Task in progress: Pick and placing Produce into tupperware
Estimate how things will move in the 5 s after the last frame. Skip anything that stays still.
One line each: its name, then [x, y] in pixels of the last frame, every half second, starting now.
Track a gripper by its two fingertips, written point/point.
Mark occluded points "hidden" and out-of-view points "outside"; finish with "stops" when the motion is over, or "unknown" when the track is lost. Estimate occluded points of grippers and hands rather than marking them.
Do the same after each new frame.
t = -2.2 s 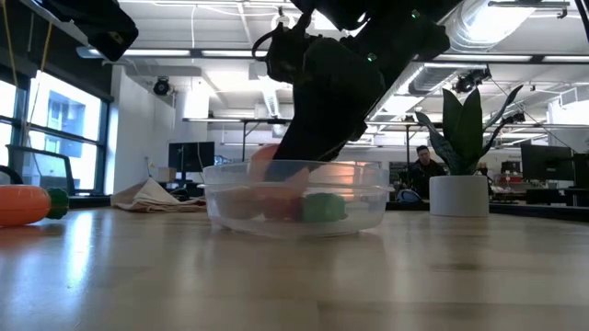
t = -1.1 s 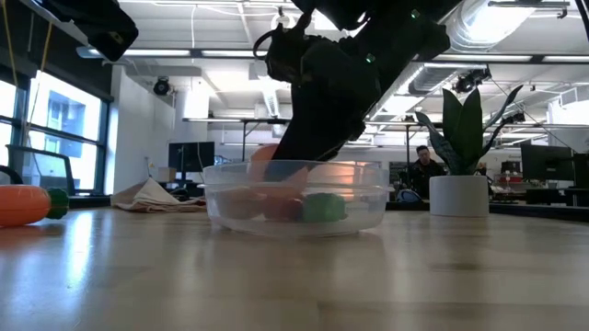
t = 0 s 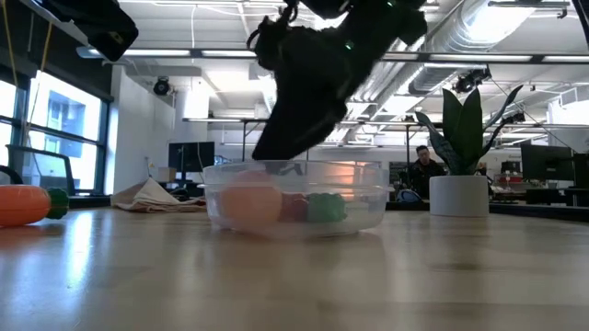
robot's right gripper: [255, 159]/[265, 168] [242, 122]/[260, 137] [253, 135]/[273, 145] [258, 139]/[276, 149] [288, 179]/[293, 181] [289, 197]/[293, 195] [282, 197]/[285, 196] [275, 201]/[278, 200] [272, 210]/[274, 208] stops

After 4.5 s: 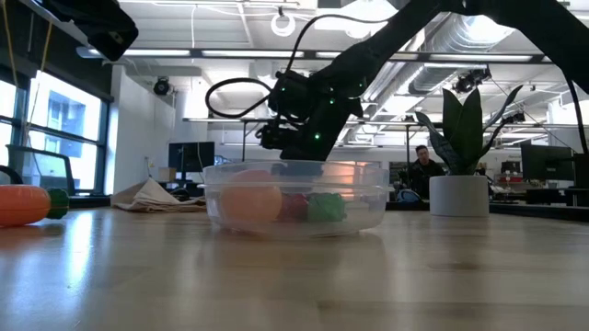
robot's right gripper: [272, 213]/[276, 211] [272, 212]/[276, 212] [273, 212]/[276, 212] [273, 212]/[275, 212] [271, 211]/[273, 211] [265, 181]/[267, 182] [262, 134]/[265, 135] [280, 171]/[283, 170] [274, 195]/[277, 193] [274, 196]/[278, 193] [275, 191]/[281, 187]

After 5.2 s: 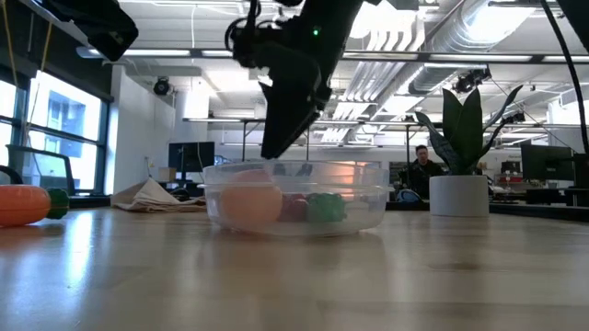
robot's right gripper: [266, 160]/[273, 159] [250, 132]/[256, 135] [250, 145]/[255, 153] [253, 166]/[258, 175] [272, 163]/[274, 167] [305, 103]/[305, 103] [346, 75]/[346, 75] [402, 87]/[402, 87] [422, 88]/[422, 88] stops

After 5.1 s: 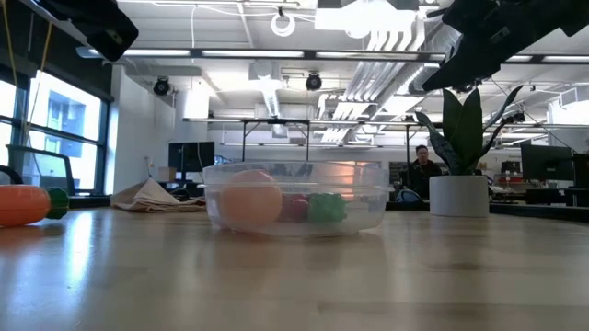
robot's left gripper: [134, 26]/[133, 25] [136, 27]/[135, 27] [153, 3]/[153, 2] outside outside [208, 5]/[208, 5] [215, 126]/[215, 126] [228, 154]/[226, 156] [239, 160]/[236, 161] [239, 165]/[237, 165] [243, 168]/[241, 169]

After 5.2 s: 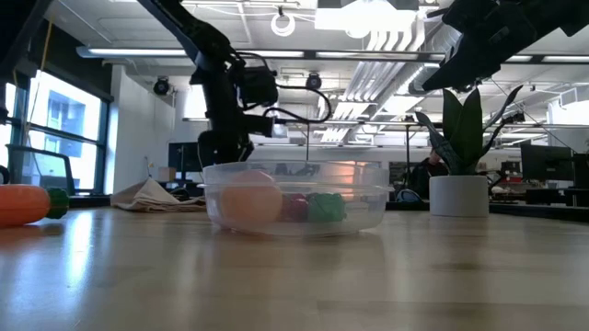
small dark red fruit: hidden hidden hidden hidden hidden hidden hidden hidden hidden [287, 165] [281, 192]
robot's left gripper: [241, 177]/[239, 179] [245, 185]/[242, 186] [245, 192]/[243, 193] [248, 198]/[245, 199] [244, 199]/[242, 200] [243, 199]/[242, 200] [243, 199]/[242, 200] [253, 148]/[252, 149] [270, 118]/[268, 120] [295, 154]/[292, 156] [287, 169]/[285, 172]

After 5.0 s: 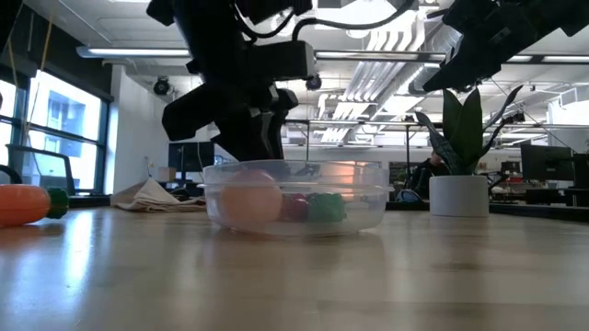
robot's left gripper: [287, 169]/[285, 172] [286, 172]/[283, 175] [286, 172]/[283, 175] [286, 171]/[281, 176] [270, 135]/[267, 138] [249, 137]/[247, 137] [254, 162]/[251, 163] [250, 176]/[245, 177] [254, 187]/[248, 189] [256, 192]/[250, 194] [253, 200]/[247, 202]

